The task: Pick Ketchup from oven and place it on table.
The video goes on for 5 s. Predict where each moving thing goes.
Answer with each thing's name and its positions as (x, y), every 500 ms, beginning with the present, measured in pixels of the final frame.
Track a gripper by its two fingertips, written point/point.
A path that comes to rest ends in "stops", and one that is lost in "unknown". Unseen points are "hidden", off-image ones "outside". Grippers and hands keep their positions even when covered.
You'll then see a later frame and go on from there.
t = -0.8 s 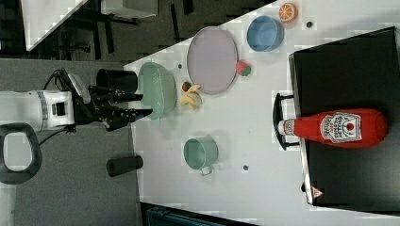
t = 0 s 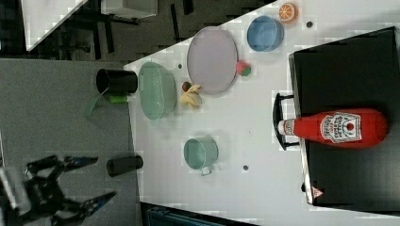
red ketchup bottle: (338, 128) (338, 128) (337, 128) (337, 128) (336, 128) (328, 127) (244, 101) (190, 96) (195, 120) (224, 116) (246, 117)
black robot gripper: (98, 160)/(116, 193) (191, 130)/(203, 167) (257, 114)/(265, 153) (304, 108)/(306, 150) (340, 103)/(339, 146) (327, 105)/(325, 143) (238, 88)/(243, 117) (182, 90)/(193, 111) (189, 115)/(198, 131) (218, 111)/(226, 127) (225, 104)/(237, 123)

